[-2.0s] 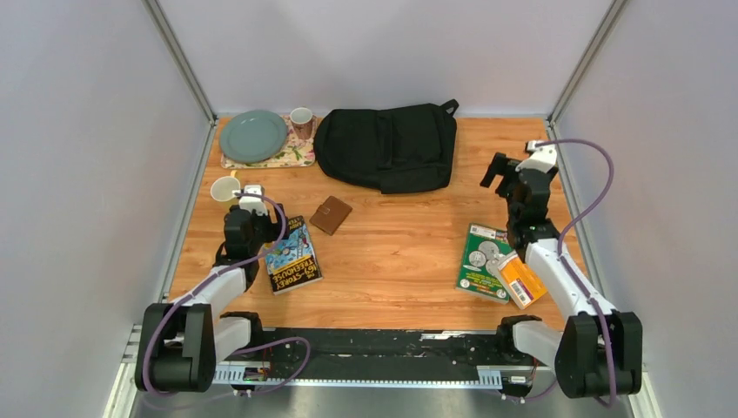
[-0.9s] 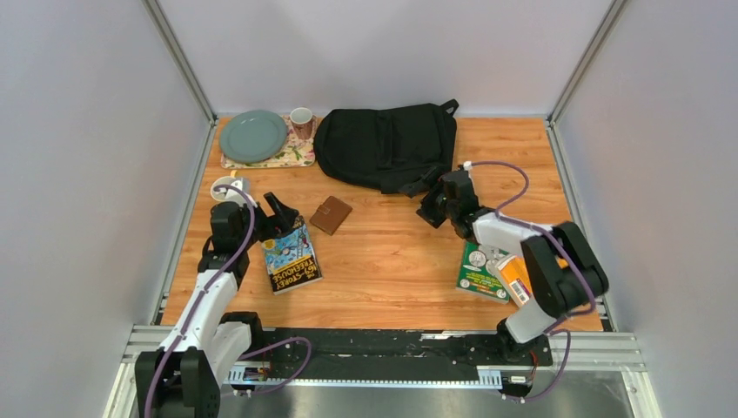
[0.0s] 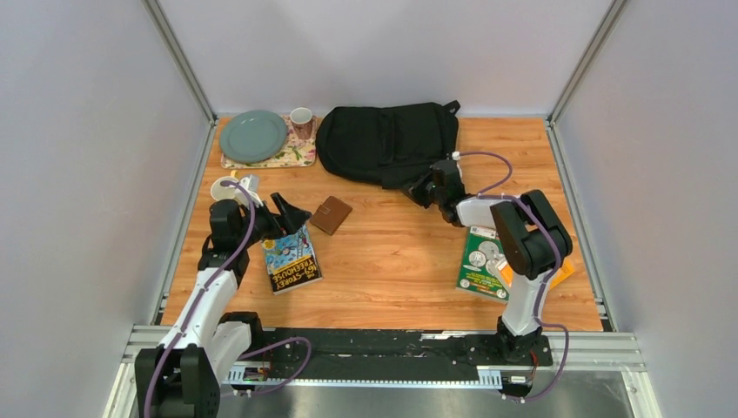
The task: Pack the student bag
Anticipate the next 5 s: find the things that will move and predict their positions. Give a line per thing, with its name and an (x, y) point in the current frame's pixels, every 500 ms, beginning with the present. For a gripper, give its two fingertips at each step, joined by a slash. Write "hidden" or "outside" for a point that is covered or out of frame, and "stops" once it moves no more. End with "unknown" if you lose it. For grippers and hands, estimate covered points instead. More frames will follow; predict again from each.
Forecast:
black backpack: (389, 144) (390, 144) (390, 144) (392, 149) (404, 175) (402, 193) (403, 189) (404, 183) (398, 201) stops
brown leather wallet: (331, 215) (331, 215) (331, 215) (331, 215) (331, 219) (333, 239) stops
left gripper: (276, 193)/(311, 215) (276, 193)/(312, 215) (274, 189)/(311, 211) (274, 189)/(312, 211) (286, 183)/(321, 208) (319, 178)/(345, 204) (338, 205)/(343, 210) (359, 213)/(366, 223) (381, 253)/(396, 279) (362, 228)/(375, 256) (339, 192)/(345, 224)
right gripper: (404, 187)/(408, 193) (380, 181)/(397, 205) (384, 174)/(399, 209) (399, 183)/(405, 191) (429, 202)/(434, 208) (432, 219)/(437, 224) (432, 211)/(438, 215) (447, 182)/(452, 187) (451, 176)/(458, 185) (436, 199)/(458, 210) (414, 211)/(400, 244)

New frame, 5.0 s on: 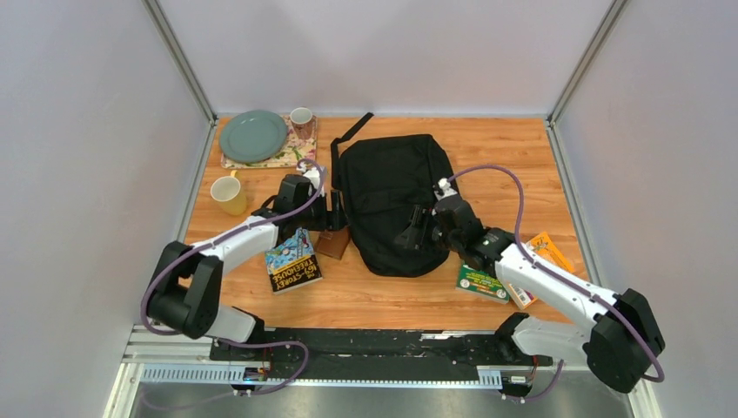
black backpack: (397, 202) (398, 202) (398, 202) (394, 197) (387, 188) (390, 191) (392, 192) stops
left gripper: (339, 192)/(345, 224) (345, 178)/(361, 210) (347, 193)/(360, 212) (350, 205)/(355, 210) (351, 206)/(357, 211) (360, 218)/(365, 223) (364, 220)/(369, 225) (367, 219)/(371, 223) stops
right gripper: (414, 211)/(400, 244) (401, 251)/(424, 276) (394, 255)/(415, 282) (403, 250)/(417, 270) (423, 232)/(427, 237) (437, 215)/(442, 221) (425, 220)/(440, 236) (386, 244)/(402, 258) (365, 239)/(373, 252) (359, 235)/(364, 245) (360, 229)/(359, 242)

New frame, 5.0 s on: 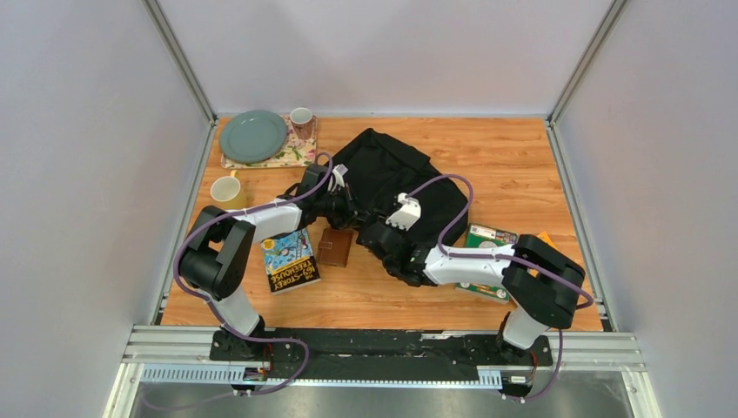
left gripper: (367, 215)/(371, 219) (368, 216)/(372, 221) (366, 214)/(370, 218) (365, 214)/(370, 218) (364, 214)/(368, 219) (360, 218)/(364, 222) (358, 221)/(363, 225) (357, 222)/(362, 226) (358, 221)/(362, 226) (356, 216)/(361, 221) (347, 198)/(355, 213)
right gripper: (360, 229)/(359, 241) (362, 229)/(360, 238) (357, 229)/(354, 237) (371, 227)/(370, 236) (383, 228)/(384, 237) (378, 236)/(382, 244) (372, 242)/(375, 250) (370, 245)/(372, 253) (372, 245)/(374, 252) (380, 243)/(382, 250) (385, 246)/(388, 253)

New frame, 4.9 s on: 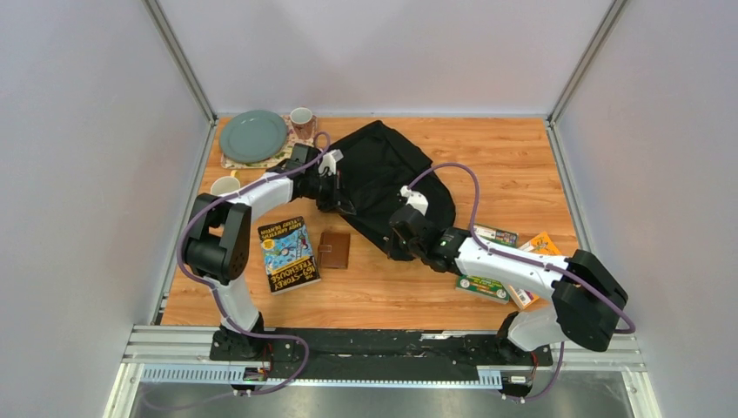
black backpack: (389, 188) (387, 188) (384, 189) (382, 190) (383, 191) (383, 191) (379, 189) (376, 187) stops
left gripper: (351, 208)/(355, 214) (338, 172)/(355, 210) (336, 187)/(363, 222) (338, 198)/(370, 230) (352, 210)/(372, 231) (362, 218)/(369, 228) (346, 198)/(360, 222) (331, 179)/(351, 215) (342, 198)/(367, 237) (340, 217)/(367, 252) (346, 212)/(376, 238)

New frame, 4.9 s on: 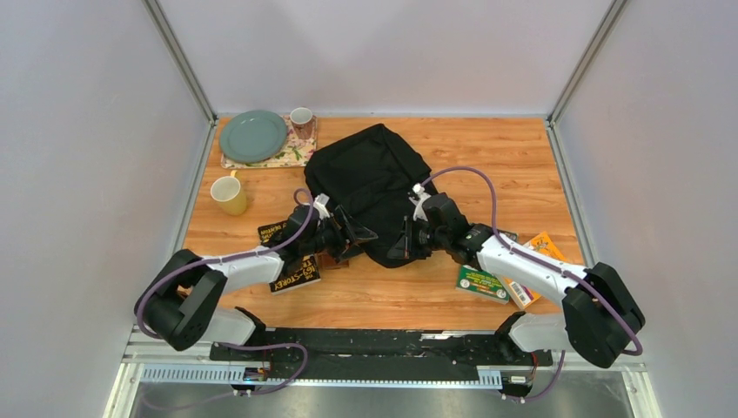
black backpack: (372, 191) (371, 193) (370, 193) (370, 191) (381, 192) (386, 195) (383, 198) stops
left gripper: (343, 208)/(377, 237) (365, 240)/(371, 245) (355, 232)/(360, 237) (344, 225)/(348, 231) (335, 192)/(355, 221) (328, 180)/(355, 217) (336, 218)/(365, 254) (336, 220)/(372, 251) (363, 249)/(368, 254) (357, 247)/(363, 255) (348, 230)/(363, 256)
right gripper: (387, 252)/(391, 257) (391, 252)/(394, 257) (394, 244)/(398, 250) (408, 239)/(411, 245) (416, 242)/(419, 248) (420, 248)/(424, 254) (411, 252)/(415, 258) (404, 256)/(407, 262) (404, 256)/(408, 262) (423, 239)/(427, 245) (433, 241)/(436, 246)

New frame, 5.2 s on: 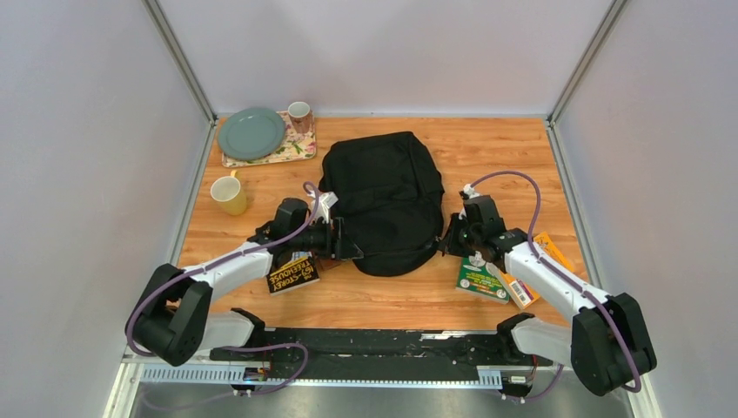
left gripper: (344, 222)/(363, 256) (373, 200)/(388, 233) (412, 233)/(415, 261) (420, 246)/(417, 260) (410, 251)/(407, 257) (398, 252)/(395, 258) (399, 253)/(396, 261) (394, 248)/(390, 273) (345, 220)/(342, 256) (306, 218)/(312, 259) (270, 218)/(287, 254)
right gripper: (437, 241)/(441, 247) (437, 241)/(441, 247) (436, 240)/(439, 246) (436, 240)/(439, 246) (438, 233)/(441, 239) (441, 221)/(444, 227) (445, 210)/(448, 216) (454, 194)/(463, 203) (455, 189)/(478, 203) (446, 212)/(464, 230) (384, 202)/(370, 240)

